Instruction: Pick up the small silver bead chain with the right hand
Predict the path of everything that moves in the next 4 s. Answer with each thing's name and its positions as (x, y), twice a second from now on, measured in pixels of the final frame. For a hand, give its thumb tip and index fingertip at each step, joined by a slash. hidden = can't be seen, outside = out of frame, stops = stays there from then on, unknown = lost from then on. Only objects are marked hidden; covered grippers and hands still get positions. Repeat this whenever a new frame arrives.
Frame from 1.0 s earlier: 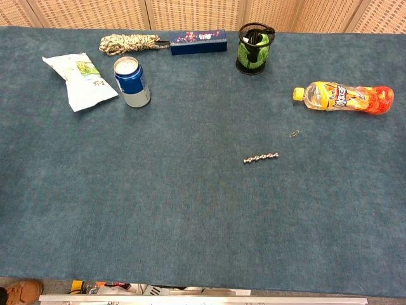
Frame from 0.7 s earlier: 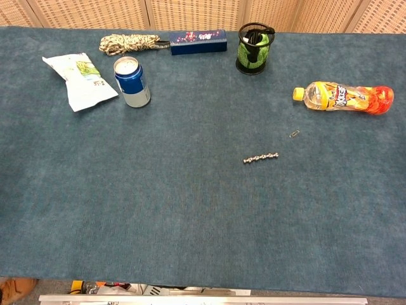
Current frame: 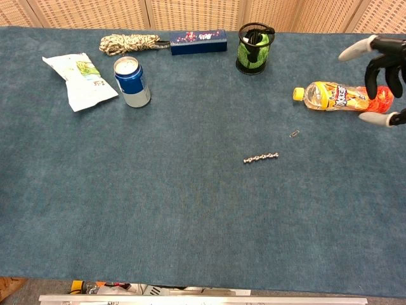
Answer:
small silver bead chain: (261, 158) (261, 158) (261, 158) (261, 158) (261, 158) (261, 158) (262, 158) (265, 158) (289, 128)
right hand: (361, 116)/(341, 58) (293, 139)/(274, 112) (270, 156)/(258, 139) (262, 164)/(252, 150) (255, 164)/(248, 153) (251, 164)/(246, 156) (251, 165)/(247, 157) (252, 161)/(251, 154) (277, 130)/(277, 121)

